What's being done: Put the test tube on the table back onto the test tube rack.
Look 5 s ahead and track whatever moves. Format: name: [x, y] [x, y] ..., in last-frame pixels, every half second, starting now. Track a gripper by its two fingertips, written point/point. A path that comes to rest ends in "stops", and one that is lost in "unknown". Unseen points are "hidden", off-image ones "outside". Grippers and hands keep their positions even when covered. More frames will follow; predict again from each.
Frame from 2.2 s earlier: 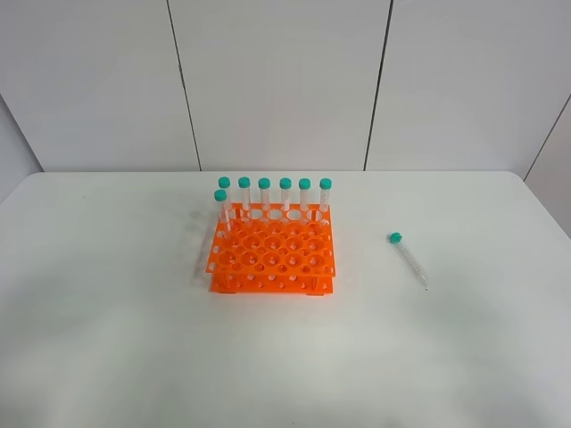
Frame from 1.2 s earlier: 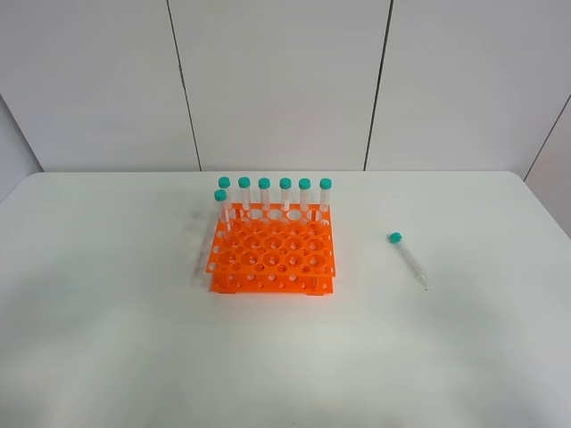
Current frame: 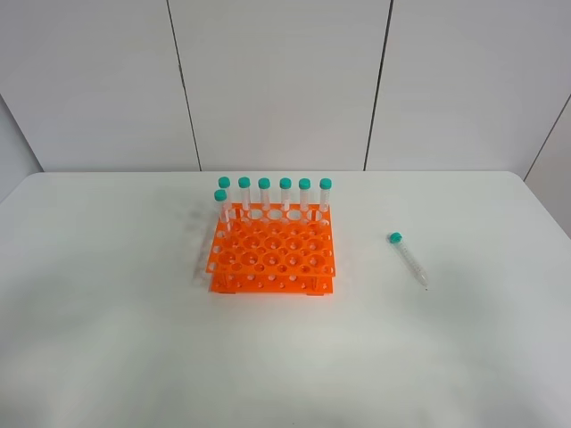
right gripper: outside outside [473, 213]/[535, 210] [426, 255]/[473, 246] [405, 270]/[445, 257] [400, 272]/[437, 261] stops

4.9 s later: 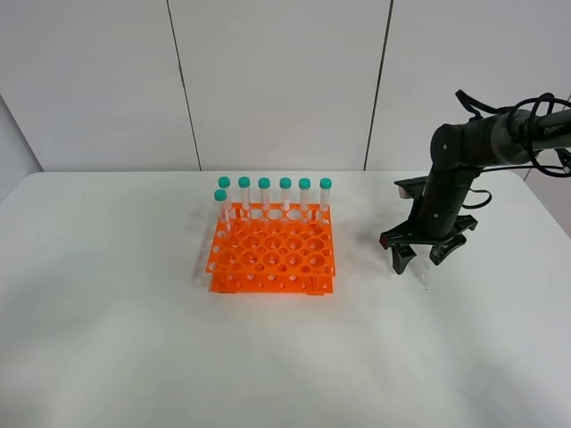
clear test tube with teal cap: [410, 259] [410, 259] [413, 260] [417, 261] [406, 229] [380, 163] [344, 105] [210, 147] [227, 191] [317, 219] [337, 230]
right gripper: [398, 274]/[435, 264] [396, 278]/[433, 269] [405, 279]/[432, 273] [414, 280]/[431, 276] [409, 252]/[419, 249] [387, 192]/[396, 189] [356, 140]/[365, 136] [221, 173]/[230, 165] [239, 230]/[251, 218] [319, 263]/[333, 249] [338, 276]/[352, 261]

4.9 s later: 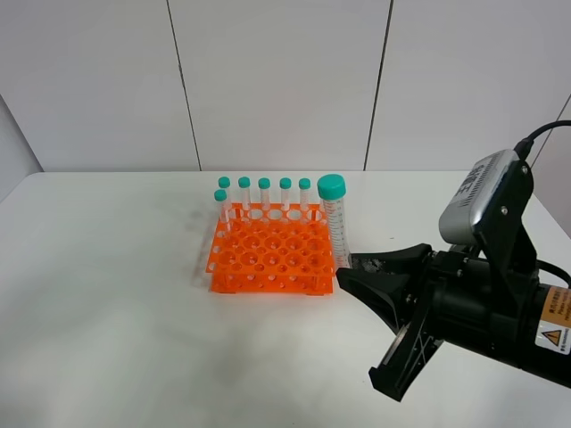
clear test tube with teal cap: [337, 230] [337, 230] [337, 230] [337, 230] [337, 230] [337, 230] [337, 230] [339, 231] [333, 236] [327, 237] [320, 232]
left gripper: outside outside outside [199, 267]/[169, 201] [297, 207]/[258, 165] [362, 223]/[313, 177] [353, 208]/[330, 185] [349, 204]/[335, 188] [352, 208]/[338, 192] [352, 208]/[339, 192] [345, 202]/[333, 187]
right gripper: [338, 276]/[352, 261] [338, 276]/[352, 261] [338, 276]/[352, 261] [338, 276]/[352, 261] [338, 276]/[352, 261] [338, 276]/[352, 261] [338, 276]/[352, 261] [338, 276]/[352, 261] [328, 289]/[341, 272] [322, 302]/[333, 286] [381, 300]/[394, 284]

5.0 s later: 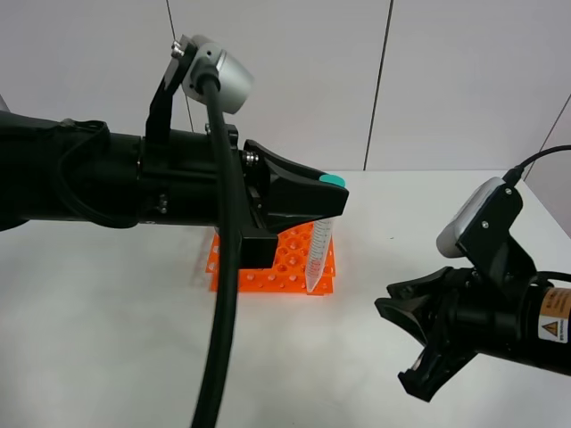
right gripper: [376, 306]/[388, 290] [442, 250]/[458, 237] [501, 258]/[526, 240] [530, 274]/[554, 256] [553, 345]/[569, 336] [562, 362]/[569, 355] outside outside outside outside outside

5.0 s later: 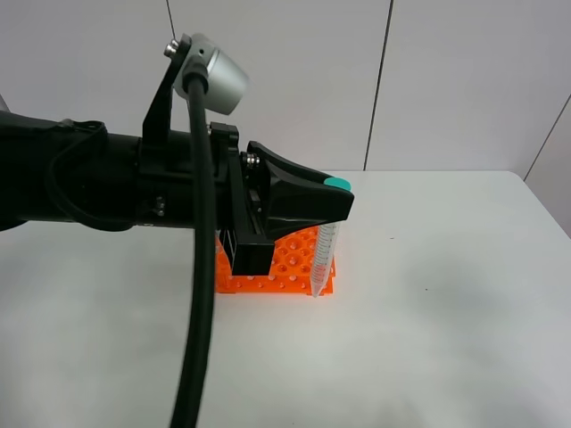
clear test tube with teal cap: [327, 236] [327, 236] [327, 236] [324, 235] [319, 231] [295, 168] [253, 154] [257, 174] [252, 188] [245, 188] [243, 185]
left gripper: [352, 207]/[338, 191] [352, 207]/[338, 191] [352, 207]/[338, 191] [350, 207]/[337, 190] [346, 205]/[334, 189] [319, 143]/[304, 136] [264, 128]/[251, 125] [265, 151]/[253, 147] [260, 166]/[248, 163] [252, 165]/[240, 163] [248, 162]/[236, 160]

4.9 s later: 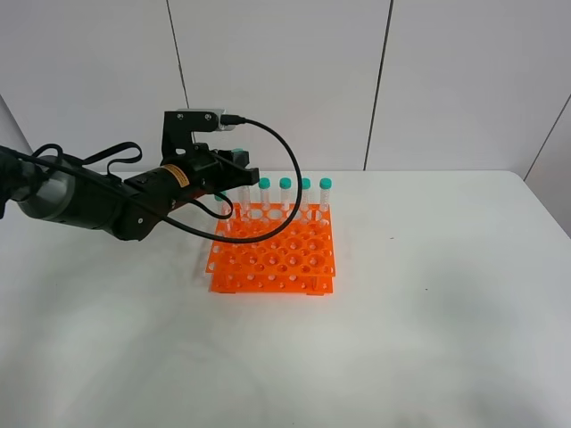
clear test tube with teal cap: [241, 183] [244, 191] [243, 197] [242, 203] [243, 210] [244, 216] stops
left gripper: [246, 160]/[235, 158] [249, 168]/[238, 166] [248, 176]/[236, 174] [247, 183]/[236, 181] [248, 191]/[237, 189] [249, 198]/[238, 196] [250, 202]/[238, 200] [251, 206]/[237, 202] [251, 208]/[233, 202] [248, 190]/[229, 185] [237, 169]/[217, 163]

